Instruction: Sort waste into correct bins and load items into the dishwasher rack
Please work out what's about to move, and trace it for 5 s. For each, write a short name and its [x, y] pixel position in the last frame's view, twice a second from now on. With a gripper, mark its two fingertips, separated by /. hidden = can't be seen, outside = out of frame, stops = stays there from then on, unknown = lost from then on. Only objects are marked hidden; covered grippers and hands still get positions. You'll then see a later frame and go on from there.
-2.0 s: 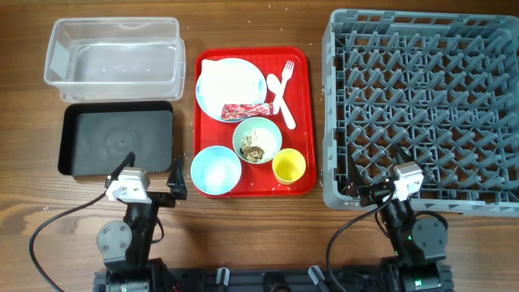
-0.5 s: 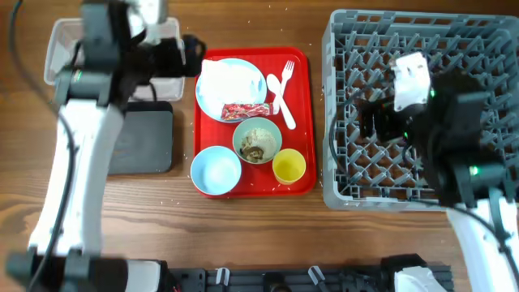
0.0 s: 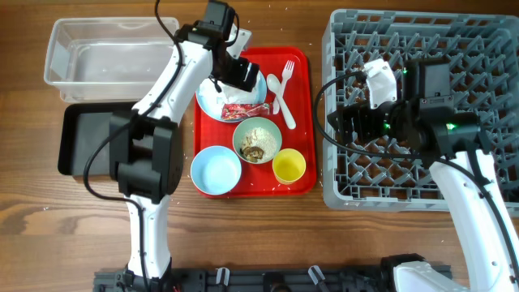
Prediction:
white napkin: [227, 83] [224, 74] [195, 35] [166, 50] [148, 59] stops
red wrapper: [246, 111] [244, 109] [239, 101] [238, 104] [238, 105] [242, 104] [244, 101] [244, 100] [243, 99] [242, 99] [231, 92]
robot's left gripper: [224, 73]/[257, 85] [233, 85]/[235, 86] outside [133, 25]/[170, 26] [219, 89]/[241, 108] [231, 85]/[241, 100] [220, 76]/[233, 82] [223, 102]/[257, 93] [227, 92]/[239, 90] [212, 78]/[235, 74] [229, 101]/[250, 98]

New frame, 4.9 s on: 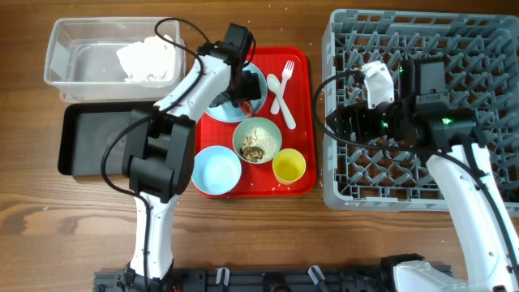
red wrapper: [245, 102] [173, 54] [146, 55] [130, 62] [130, 62] [130, 62] hidden [130, 62] stops
green bowl: [257, 140] [257, 140] [257, 140] [257, 140] [256, 138] [254, 132] [205, 108] [142, 110] [138, 113] [190, 119] [242, 126]
rice and food scraps: [257, 145] [257, 145] [257, 145] [257, 145] [256, 143] [254, 137] [205, 113] [141, 135] [117, 148] [117, 146] [118, 144]
light blue plate: [231, 90] [231, 90] [231, 90] [231, 90] [231, 90] [231, 87] [231, 85] [231, 85] [231, 84] [231, 81] [231, 79]
robot's left gripper: [224, 102]/[255, 97] [192, 56]/[192, 56] [125, 52]/[159, 37] [245, 108]/[275, 107] [271, 131]/[291, 133] [280, 134]/[280, 134] [253, 102]/[254, 102] [134, 106]/[134, 106] [102, 102]/[102, 102] [127, 86]/[127, 86] [259, 120]/[260, 120]
robot's right gripper: [328, 120]/[365, 107] [328, 120]/[365, 107] [328, 117]/[365, 105] [327, 111]/[365, 102] [346, 95]/[371, 93] [367, 87]/[390, 89] stops

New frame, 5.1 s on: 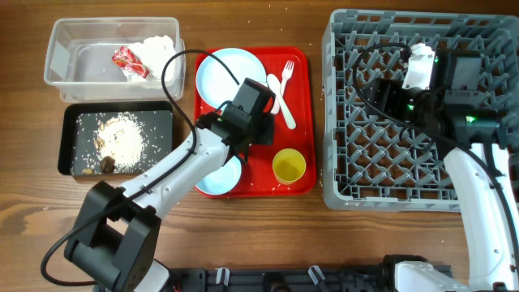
yellow cup: [289, 166] [289, 166] [289, 127] [258, 75] [277, 63] [314, 73] [351, 148] [358, 177] stops
robot's left gripper: [263, 126]/[263, 126] [264, 142]/[287, 154] [279, 126]/[280, 126] [255, 81]/[255, 80] [255, 81]/[255, 80] [245, 80]/[254, 75] [210, 80]/[228, 75] [208, 80]/[227, 75] [196, 80]/[220, 73] [161, 60]/[199, 60] [162, 64]/[199, 64]
robot's right gripper: [363, 89]/[393, 92] [362, 91]/[394, 94] [348, 89]/[375, 91] [270, 89]/[275, 62] [263, 92]/[265, 73] [319, 76]/[332, 81] [351, 154]/[378, 162] [345, 163]/[380, 173] [284, 74]/[311, 78] [263, 119]/[277, 121] [268, 123]/[269, 123]

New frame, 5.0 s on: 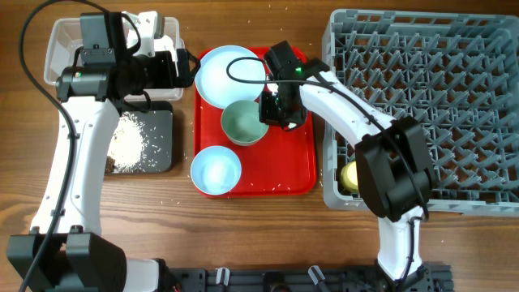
green bowl: [245, 122] hidden [387, 15] [366, 34] [358, 48] [349, 62] [349, 62] [349, 62] hidden [349, 62] [348, 64]
light blue bowl: [216, 170] [216, 170] [216, 170] [216, 170] [216, 170] [216, 170] [238, 145] [285, 92] hidden [389, 89] [379, 89]
robot's right gripper: [268, 123]/[269, 123] [409, 34]/[409, 35] [386, 12]/[386, 12] [388, 20]/[388, 20] [348, 40]/[366, 24] [242, 77]/[277, 65] [235, 169]/[244, 169] [353, 87]/[354, 87] [396, 89]/[396, 89] [409, 82]/[409, 82] [381, 96]/[386, 92]

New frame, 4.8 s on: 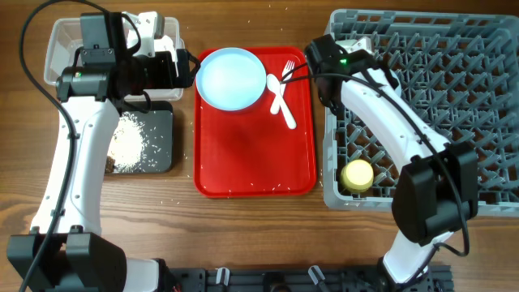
light blue bowl: [379, 89] hidden [353, 118] stops
light blue plate: [231, 79] [231, 79] [231, 79] [296, 57] [392, 35] [395, 62] [398, 66] stops
white plastic spoon: [281, 101] [281, 101] [281, 101] [281, 101] [281, 101] [281, 101] [281, 101] [281, 101] [274, 104] [270, 104] [332, 120]
white plastic fork: [283, 86] [283, 86] [283, 86] [283, 86] [283, 86] [283, 86] [283, 86] [283, 86] hidden hidden [332, 103]
robot's right gripper: [395, 84]/[395, 84] [335, 125]/[367, 100] [252, 73]/[274, 81] [262, 91]/[262, 91] [457, 36]/[458, 36] [414, 55]/[438, 48] [300, 6]/[327, 2] [272, 92]/[290, 97] [270, 103]/[284, 105] [268, 108]/[269, 108] [338, 81]/[339, 81]

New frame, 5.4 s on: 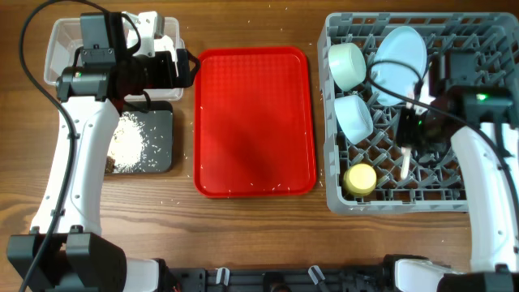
white plastic spoon: [408, 149] [402, 157] [395, 165] [390, 172] stops
white plastic fork: [410, 134] [402, 145] [394, 157] [387, 166] stops
robot's left gripper: [161, 64]/[199, 64] [161, 64]/[199, 64] [161, 64]/[199, 64] [161, 64]/[199, 64] [161, 64]/[199, 64] [161, 64]/[199, 64] [153, 52]/[194, 57] [144, 129]/[187, 136] [143, 154]/[185, 158] stops
robot's right gripper: [407, 140]/[408, 140] [395, 141]/[422, 146] [393, 82]/[439, 92] [389, 118]/[439, 114] [366, 150]/[408, 146] stops

